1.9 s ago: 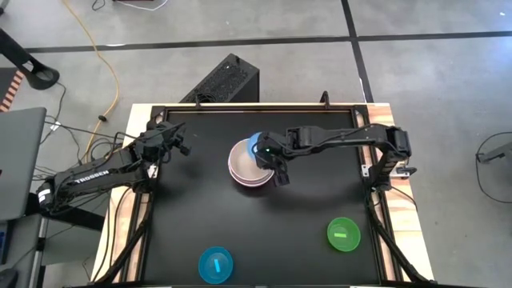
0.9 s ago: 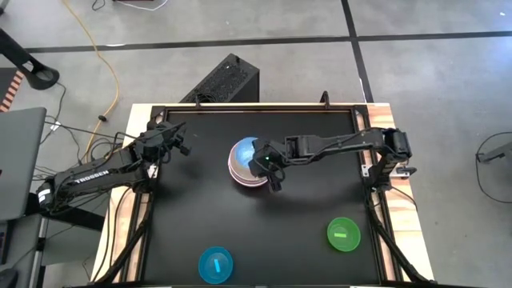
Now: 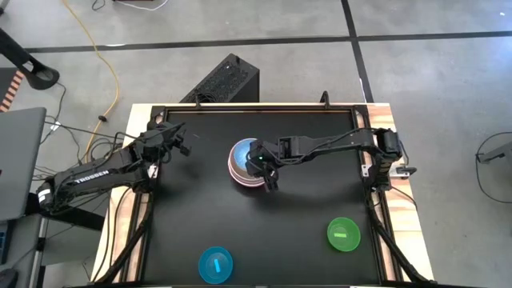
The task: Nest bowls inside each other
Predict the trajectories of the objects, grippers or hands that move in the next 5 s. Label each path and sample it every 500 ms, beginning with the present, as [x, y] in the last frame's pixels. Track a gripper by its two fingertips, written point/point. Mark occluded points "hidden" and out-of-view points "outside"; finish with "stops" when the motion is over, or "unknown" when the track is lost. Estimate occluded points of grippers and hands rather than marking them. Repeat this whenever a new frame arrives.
left gripper: [185, 128]/[186, 131] [185, 128]/[186, 131] [185, 128]/[186, 131] [185, 129]/[186, 132] [186, 129]/[187, 132] [186, 129]/[187, 132] [191, 132]/[192, 135] [195, 138]/[195, 141] stops
right gripper: [252, 162]/[254, 167] [253, 163]/[254, 168] [253, 162]/[255, 169] [253, 161]/[255, 170] [255, 162]/[258, 173] [269, 173]/[271, 186] [304, 198]/[311, 209] [329, 219]/[339, 227] [334, 224]/[343, 231] [332, 221]/[339, 228] [292, 208]/[299, 219]

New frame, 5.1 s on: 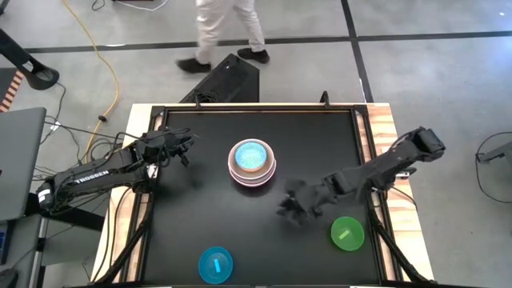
translucent teal bowl: [215, 265] [215, 265] [215, 265] [214, 259] [211, 256] [210, 257] [214, 259] [217, 262] [227, 236] [236, 181] [246, 152]
left gripper: [195, 138]/[195, 142] [196, 141]/[196, 144] [196, 143]/[196, 146] [199, 149]/[200, 153] [200, 150]/[201, 154] [201, 151]/[201, 156] [202, 155]/[203, 160] [204, 158]/[204, 164] stops
right gripper: [284, 206]/[290, 217] [249, 224]/[256, 236] [214, 242]/[221, 256] [214, 241]/[219, 254] [212, 241]/[217, 253] [213, 242]/[216, 251] [215, 244]/[217, 251] [216, 246]/[218, 250] [228, 220]/[229, 224] [240, 166]/[240, 171] [250, 138]/[249, 142]

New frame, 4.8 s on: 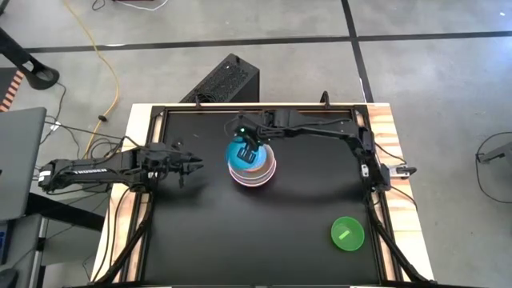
translucent green bowl: [347, 233] [347, 233] [347, 233] [347, 233] [347, 233] [347, 233] [347, 233] [347, 232] [319, 217] [269, 173] [248, 151]
right gripper: [246, 138]/[246, 143] [254, 138]/[252, 142] [255, 141]/[253, 145] [258, 139]/[255, 149] [277, 164]/[278, 175] [316, 207]/[323, 216] [337, 226]/[345, 231] [336, 224]/[341, 228] [315, 205]/[318, 209] [274, 160]/[274, 164] [255, 138]/[254, 143]

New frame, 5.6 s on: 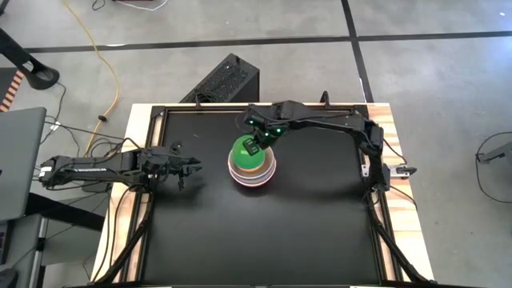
left gripper: [202, 162]/[202, 168] [202, 162]/[202, 168] [202, 162]/[202, 168] [206, 159]/[207, 165] [207, 153]/[208, 158] [207, 153]/[208, 159] [204, 153]/[205, 159] [199, 150]/[201, 155] stops
right gripper: [254, 139]/[253, 143] [257, 139]/[254, 148] [264, 143]/[263, 156] [275, 184]/[277, 196] [297, 162]/[296, 170] [304, 164]/[304, 173] [308, 163]/[307, 171] [310, 158]/[308, 166] [310, 160]/[309, 168] stops

